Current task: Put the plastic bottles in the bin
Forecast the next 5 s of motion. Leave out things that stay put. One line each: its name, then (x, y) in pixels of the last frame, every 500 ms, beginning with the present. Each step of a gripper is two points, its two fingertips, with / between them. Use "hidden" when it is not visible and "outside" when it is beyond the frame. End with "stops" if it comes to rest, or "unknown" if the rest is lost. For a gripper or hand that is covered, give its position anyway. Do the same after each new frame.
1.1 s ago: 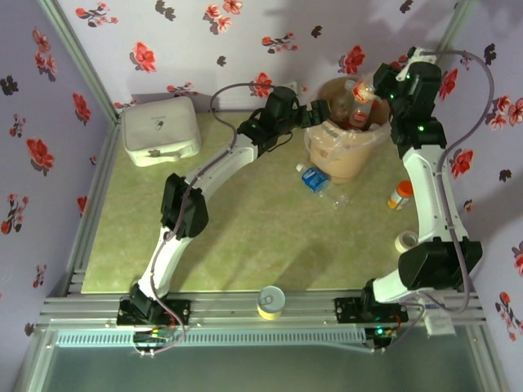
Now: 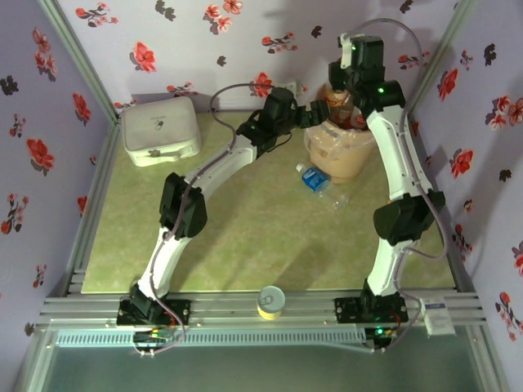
orange-label bottle with red cap: (339, 86) (346, 98) (353, 110) (353, 112) stops
blue-label bottle with white cap: (322, 185) (318, 188) (315, 190) (314, 191) (314, 191) (314, 191) (314, 191) (313, 191) (312, 193) (310, 195) (307, 180)
tan bin with plastic liner: (347, 131) (350, 136) (353, 141) stops
red-label plastic bottle: (360, 114) hidden hidden hidden hidden (375, 137) stops
clear bottle with white cap: (343, 109) hidden hidden hidden hidden hidden hidden (360, 117) stops
robot's left gripper: (299, 112)/(323, 107) (297, 112)/(320, 107) (294, 112)/(317, 106) (291, 115)/(314, 109) (292, 117)/(315, 111) (290, 107)/(313, 100) (246, 134)/(270, 125) (203, 186)/(229, 176) (188, 203)/(213, 191) stops
robot's right gripper: (336, 70)/(344, 69) (341, 69)/(348, 69) (350, 95)/(358, 94) (349, 94)/(356, 94) (341, 91)/(356, 91) (339, 92)/(364, 91) (328, 99)/(357, 94) (284, 161)/(306, 146) (289, 196)/(309, 177) (295, 197)/(311, 182) (294, 179)/(306, 171)

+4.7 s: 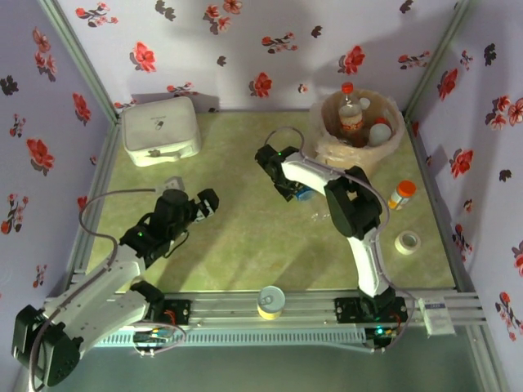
orange-label bottle with red cap: (351, 115) (351, 115) (350, 115) (340, 109) (339, 109) (338, 109) (338, 108) (338, 105) (338, 102) stops
blue-label bottle with white cap: (309, 195) (306, 169) (369, 85) (365, 98) (368, 103) (371, 108) (372, 111) (371, 109) (370, 106) stops
tan bin with plastic liner: (353, 143) (353, 143) (353, 143) (353, 143) (353, 143) (353, 143) (353, 142) (353, 138) (353, 134) stops
red-label plastic bottle: (378, 135) (378, 135) (378, 135) (378, 137) (379, 136) (380, 135) (381, 133) (380, 131) (380, 127) stops
robot's left gripper: (187, 206)/(212, 194) (186, 205)/(210, 193) (186, 200)/(210, 187) (184, 198)/(207, 185) (184, 199)/(208, 186) (178, 186)/(205, 176) (153, 182)/(185, 176) (141, 187)/(172, 184) (138, 185)/(166, 181) stops
robot's right gripper: (294, 193)/(307, 182) (293, 158)/(307, 151) (365, 71)/(386, 72) (361, 81)/(378, 81) (352, 99)/(373, 99) (360, 73)/(397, 73) (303, 178)/(333, 165) (337, 200)/(366, 196) (345, 183)/(374, 183) (352, 180)/(380, 185) (352, 180)/(380, 185)

